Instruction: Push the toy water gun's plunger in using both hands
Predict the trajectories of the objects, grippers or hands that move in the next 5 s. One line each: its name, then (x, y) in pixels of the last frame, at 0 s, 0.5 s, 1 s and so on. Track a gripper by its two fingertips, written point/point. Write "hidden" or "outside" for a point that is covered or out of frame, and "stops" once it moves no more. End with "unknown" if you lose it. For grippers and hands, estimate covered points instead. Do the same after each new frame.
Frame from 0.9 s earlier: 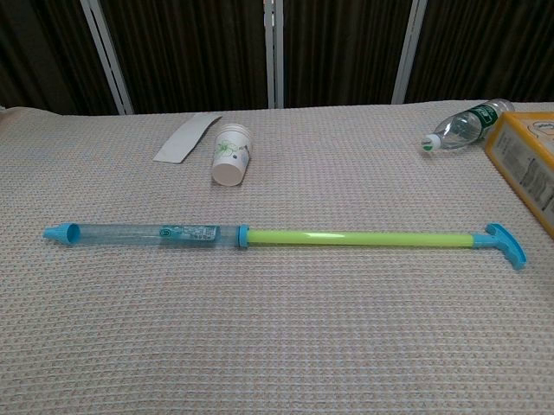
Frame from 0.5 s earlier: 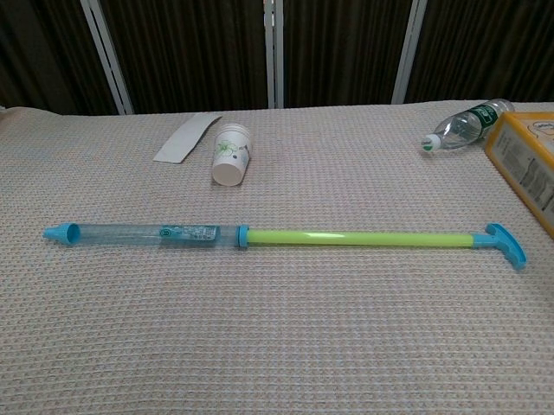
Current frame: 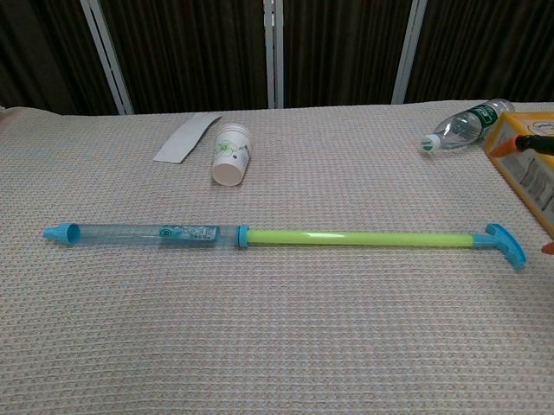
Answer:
blue and green toy water gun: (284, 238) (284, 238) (284, 238) (284, 238) (284, 237) (287, 236) (290, 234) (292, 232) (296, 229) (294, 217) (285, 213)
left gripper: outside outside outside outside outside (67, 235)/(91, 187) (106, 247)/(123, 213) (122, 245)/(134, 221) (127, 245)/(137, 223) (140, 232)/(149, 211) (172, 224)/(180, 203)
right gripper: (542, 250)/(490, 155) (468, 248)/(448, 215) (462, 251)/(448, 228) (455, 251)/(449, 235) (454, 246)/(450, 233) (456, 240)/(452, 228) (459, 235)/(455, 224) (460, 233)/(457, 222) (464, 232)/(459, 220) (444, 226)/(440, 212) (392, 227)/(389, 213)

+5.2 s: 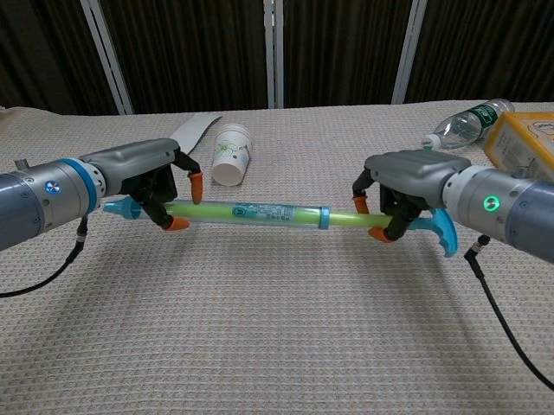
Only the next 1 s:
left gripper: (189, 225)/(197, 203) (200, 228)/(207, 206) (172, 218)/(188, 170)
right gripper: (368, 231)/(364, 217) (353, 226)/(348, 211) (386, 228)/(358, 171)

